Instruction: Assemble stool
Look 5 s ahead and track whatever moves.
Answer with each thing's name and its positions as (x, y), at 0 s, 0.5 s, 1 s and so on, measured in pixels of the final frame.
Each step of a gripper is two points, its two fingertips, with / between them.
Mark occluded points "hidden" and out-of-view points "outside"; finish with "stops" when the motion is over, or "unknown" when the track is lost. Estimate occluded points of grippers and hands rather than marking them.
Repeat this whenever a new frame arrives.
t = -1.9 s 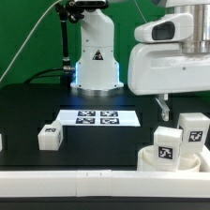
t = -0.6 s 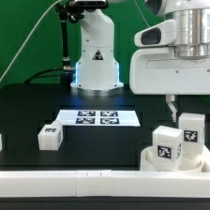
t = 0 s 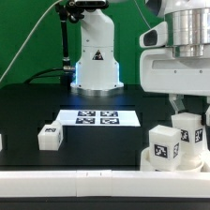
gripper: (186, 121)/(204, 123) (192, 121)/(201, 124) (196, 121)/(197, 125) (198, 112)/(204, 119) (194, 107)/outside (186, 103)/outside (181, 104)/outside (178, 106)/outside (184, 111)/outside (188, 121)/(203, 114) (188, 125)/(198, 120)

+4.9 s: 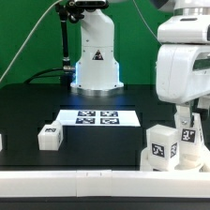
white stool leg: (189, 136) (187, 138) (187, 138) (190, 138) (193, 139) (196, 140) (197, 141) (199, 142) stops
white stool leg: (163, 150) (159, 150) (157, 150) (157, 150) (158, 149) stops
gripper: (187, 126)/(200, 119) (189, 124)/(198, 120) (182, 124)/(200, 122) (180, 123)/(202, 123) (183, 122)/(203, 124) (187, 122)/(203, 125) (191, 122)/(195, 126) (194, 119)/(198, 126) (197, 110)/outside (188, 112)/outside (186, 114)/outside

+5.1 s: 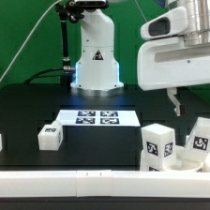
white stool leg: (199, 142) (199, 142) (198, 143) (198, 144) (198, 145) (198, 145) (198, 146) (195, 146) (191, 146) (189, 145) (189, 145)
white stool leg: (159, 149) (159, 149) (158, 149) (156, 148) (155, 148) stops
gripper: (186, 114)/outside (183, 122)/outside (189, 125)/(207, 116) (197, 132)/(199, 122) (194, 130)/(196, 125) (191, 130)/(200, 126) (189, 129)/(207, 128) (185, 129)/(208, 129) (184, 129)/(207, 130) (187, 128)/(205, 130) (192, 128)/(202, 130)

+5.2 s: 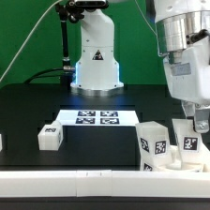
gripper: (193, 127)/(200, 130) (193, 118)/(208, 122) (189, 116)/outside (181, 114)/outside (179, 115)/outside (179, 114)/outside (190, 118)/outside (191, 124)/(202, 115) (190, 135)/(192, 123) (189, 137)/(193, 126) (188, 134)/(193, 128)

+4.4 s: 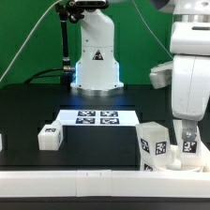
white stool leg: (189, 145) (187, 146) (185, 147) (187, 147) (189, 147) (191, 148) (194, 149) (196, 149) stops
white stool leg: (155, 147) (152, 146) (149, 144) (149, 144) (149, 144) stops
gripper: (189, 138)/(193, 125) (189, 135)/(191, 128) (181, 134)/(195, 130) (178, 133)/(197, 131) (180, 132)/(203, 133) (182, 130)/(202, 135) (188, 130)/(201, 135) (195, 130)/(200, 136) (200, 119)/outside (191, 122)/outside (185, 124)/outside

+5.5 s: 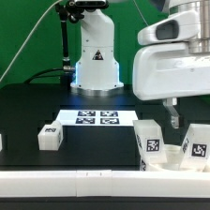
white stool leg: (196, 150) (196, 150) (196, 150) (196, 150) (195, 149) (185, 150) (175, 151) (167, 151) (165, 151) (160, 150) (152, 148)
white stool leg: (151, 144) (151, 144) (151, 144) (151, 144) (151, 143) (145, 141) (139, 138) (141, 137) (147, 136) (154, 135) (162, 134)
round white stool seat: (172, 164) (172, 164) (172, 164) (172, 164) (172, 164) (167, 164) (162, 164) (162, 164) (167, 164) (171, 163) (171, 162)
gripper: (183, 126)/outside (190, 130)/outside (190, 131)/(202, 123) (194, 138)/(187, 127) (189, 139)/(186, 133) (169, 141)/(175, 135) (163, 139)/(176, 135) (152, 139)/(173, 138) (153, 138)/(176, 138) (156, 137)/(176, 138) (153, 134)/(167, 138)

